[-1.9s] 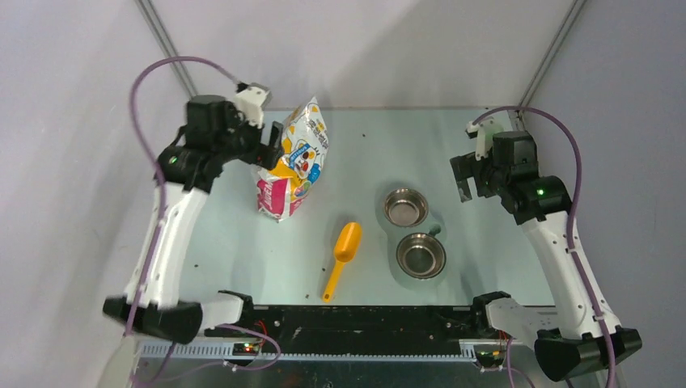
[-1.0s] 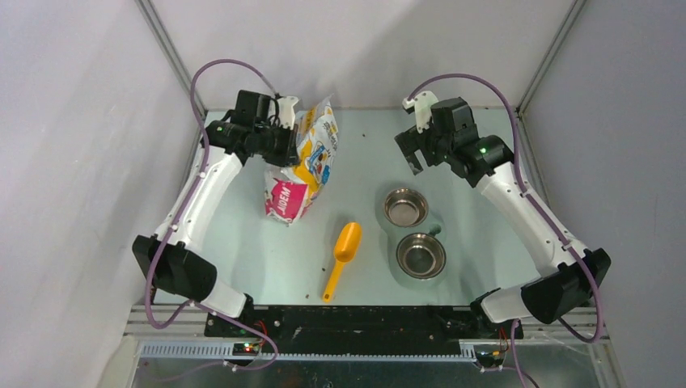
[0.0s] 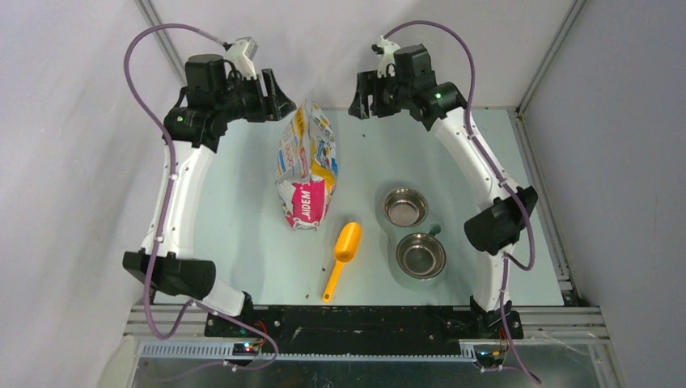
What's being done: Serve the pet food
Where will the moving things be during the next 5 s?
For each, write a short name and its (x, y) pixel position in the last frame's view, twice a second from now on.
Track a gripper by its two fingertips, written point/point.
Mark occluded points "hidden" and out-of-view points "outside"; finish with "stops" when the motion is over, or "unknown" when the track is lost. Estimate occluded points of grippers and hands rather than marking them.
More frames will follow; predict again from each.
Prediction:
robot's left gripper: (277, 106)/(295, 106) (289, 119)/(303, 116) (291, 136)/(305, 133) (290, 140)/(303, 137) (290, 139)/(303, 136) (290, 139)/(303, 136) (284, 126)/(300, 122) (299, 125)/(311, 120) (294, 127)/(303, 124) (296, 126)/(296, 126) (300, 126)/(300, 126)
robot's right gripper: (350, 112)/(369, 108) (323, 116)/(335, 116) (313, 124)/(324, 123) (308, 135)/(313, 134) (312, 129)/(319, 128) (309, 134)/(316, 133) (306, 135)/(309, 135) (308, 135)/(308, 135) (309, 136)/(309, 136) (312, 135)/(312, 135) (302, 134)/(309, 133)

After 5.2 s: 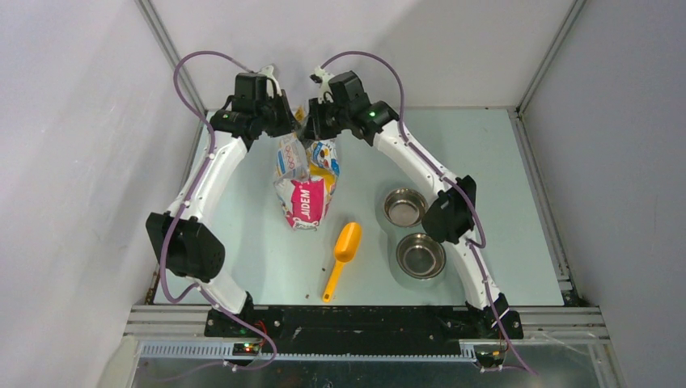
robot's left gripper: (300, 126)/(300, 126) (301, 132)/(305, 132) (291, 123)/(291, 123) (287, 121)/(302, 121) (276, 95)/(297, 95) (291, 130)/(308, 129) (289, 134)/(289, 134) (270, 131)/(270, 131) (274, 121)/(286, 121) (284, 111)/(296, 112) (279, 110)/(279, 110)
robot's right gripper: (304, 137)/(306, 136) (309, 136)/(309, 136) (333, 121)/(333, 121) (321, 112)/(332, 110) (329, 100)/(345, 97) (310, 125)/(323, 122) (324, 122)/(324, 122) (334, 122)/(334, 122) (318, 109)/(326, 107) (309, 115)/(319, 111) (337, 85)/(337, 85)

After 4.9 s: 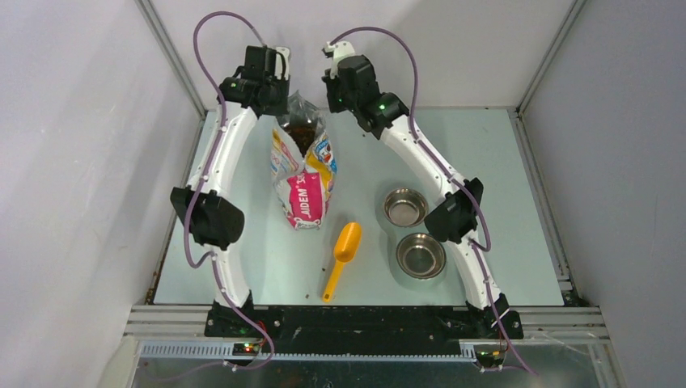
orange plastic scoop: (343, 256) (343, 256) (343, 256) (343, 256) (343, 256) (343, 256) (343, 256) (334, 252) (352, 224) (345, 119) (327, 81)
robot's left gripper: (282, 110)/(282, 110) (281, 106)/(281, 106) (282, 105)/(282, 105) (281, 105)/(281, 105) (267, 97)/(288, 101) (299, 198)/(312, 212) (335, 220)/(344, 234) (334, 240)/(337, 243) (355, 216)/(355, 216) (346, 104)/(346, 104) (317, 67)/(317, 67)
robot's right gripper: (329, 96)/(329, 96) (312, 105)/(329, 99) (319, 112)/(319, 112) (333, 104)/(333, 104) (335, 104)/(362, 89) (389, 135)/(414, 126) (402, 146)/(428, 140) (422, 153)/(447, 153) (425, 147)/(450, 146) (421, 96)/(448, 92) (340, 100)/(361, 90)

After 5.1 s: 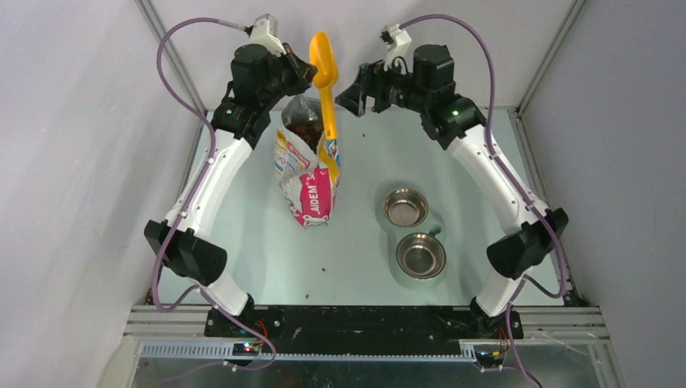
orange plastic scoop: (325, 77) (325, 73) (328, 76) (347, 107) (344, 140) (336, 141) (333, 132) (273, 93) (258, 85) (254, 83) (276, 92)
double steel pet bowl: (413, 234) (413, 234) (413, 234) (413, 234) (413, 234) (413, 234) (413, 234) (413, 234) (412, 231) (412, 204) (412, 195)
robot's left gripper: (316, 68)/(316, 68) (316, 65)/(316, 65) (309, 68)/(313, 66) (280, 100)/(302, 123) (325, 100)/(332, 124) (345, 126)/(345, 131) (333, 122)/(333, 122) (258, 89)/(258, 89) (241, 87)/(241, 87) (241, 84)/(241, 84) (257, 87)/(257, 87)
robot's right gripper: (336, 99)/(357, 90) (316, 102)/(333, 93) (326, 107)/(330, 105) (366, 133)/(370, 129) (357, 166)/(359, 161) (355, 168)/(357, 163) (389, 160)/(403, 147) (399, 193)/(399, 193) (402, 202)/(402, 202) (407, 167)/(407, 167) (399, 160)/(401, 159)

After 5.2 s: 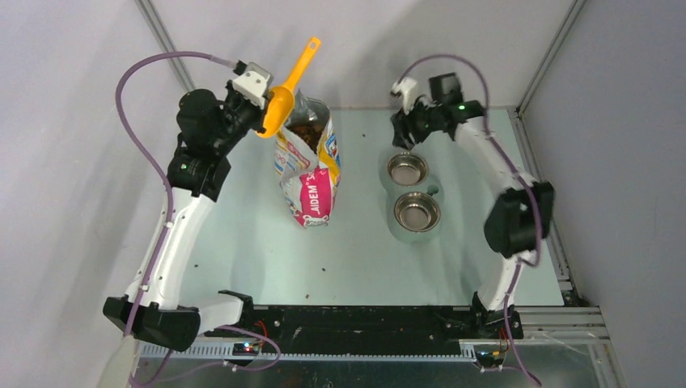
orange plastic scoop: (284, 94) (323, 114) (337, 114) (339, 117) (340, 120) (338, 111) (331, 87) (318, 118) (318, 127) (320, 130) (321, 132)
robot's left gripper: (273, 92)/(273, 92) (316, 108)/(316, 108) (331, 108)/(331, 108) (333, 113)/(333, 113) (333, 115)/(333, 115) (311, 98)/(331, 114) (256, 91)/(281, 89) (265, 115)/(286, 111) (262, 122)/(280, 116) (270, 123)/(287, 117) (273, 126)/(289, 122)
robot's right gripper: (393, 145)/(403, 133) (360, 112)/(368, 100) (351, 104)/(356, 100) (354, 98)/(357, 95) (350, 106)/(353, 104) (353, 103)/(356, 100) (335, 80)/(340, 75) (315, 114)/(320, 109) (314, 126)/(318, 120) (318, 133)/(322, 128) (314, 133)/(317, 131)

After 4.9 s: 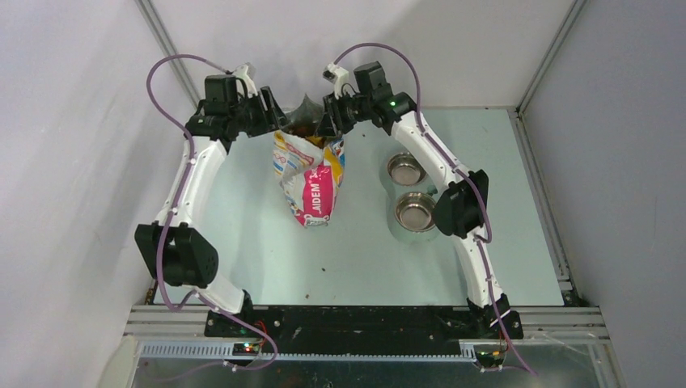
orange plastic scoop: (320, 134) (323, 127) (324, 116) (329, 113) (336, 109) (350, 109) (377, 113) (407, 138) (425, 155) (432, 167) (430, 161)
robot's left gripper: (273, 126)/(289, 121) (271, 121)/(287, 119) (269, 118)/(286, 121) (266, 112)/(283, 118) (265, 112)/(282, 119) (264, 108)/(281, 116) (266, 107)/(283, 114) (272, 109)/(289, 116) (273, 109)/(290, 115) (277, 105)/(294, 110) (288, 103)/(305, 110)
robot's right gripper: (315, 135)/(319, 133) (323, 121)/(326, 121) (333, 101)/(336, 104) (342, 101)/(343, 106) (354, 97)/(354, 102) (368, 94)/(368, 99) (397, 103)/(397, 108) (424, 131)/(423, 136) (441, 145)/(441, 150) (445, 158)/(447, 162) (438, 149)/(444, 151)

